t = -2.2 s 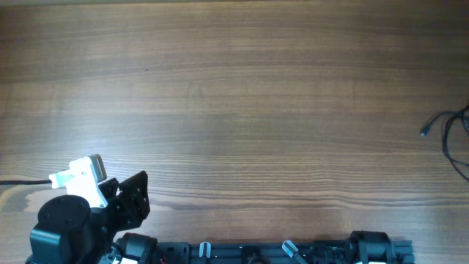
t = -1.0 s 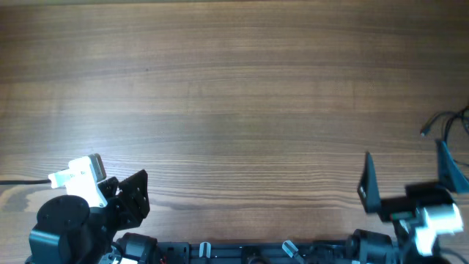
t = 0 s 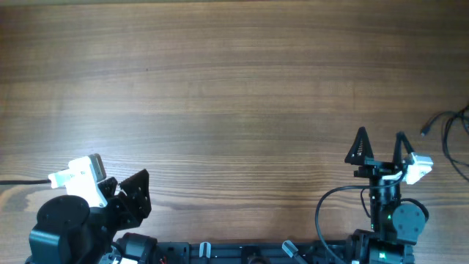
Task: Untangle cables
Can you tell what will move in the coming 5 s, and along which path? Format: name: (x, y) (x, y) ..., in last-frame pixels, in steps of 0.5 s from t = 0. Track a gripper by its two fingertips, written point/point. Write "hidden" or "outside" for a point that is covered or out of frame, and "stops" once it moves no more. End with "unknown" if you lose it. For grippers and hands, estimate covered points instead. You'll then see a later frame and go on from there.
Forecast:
robot's left gripper: (117, 179)/(146, 172) (117, 179)/(146, 172) (117, 176)/(145, 169) (117, 176)/(146, 169) (117, 176)/(146, 169) (117, 176)/(146, 169) (117, 176)/(146, 169) (117, 174)/(137, 170) (75, 228)/(115, 229) (81, 233)/(118, 232) (103, 185)/(140, 184)
robot's right gripper: (362, 128)/(398, 132) (360, 130)/(391, 138) (360, 130)/(391, 138) (343, 132)/(374, 135) (343, 132)/(374, 135) (345, 132)/(379, 136) (342, 135)/(383, 133) stops

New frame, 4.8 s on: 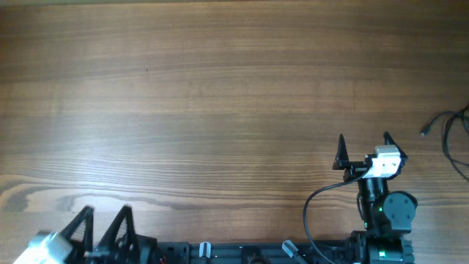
robot's left gripper: (91, 207)/(127, 206) (120, 155)/(158, 160) (128, 127)/(168, 139) (131, 129)/(169, 136) (137, 140)/(172, 140) (133, 141)/(168, 140) stops

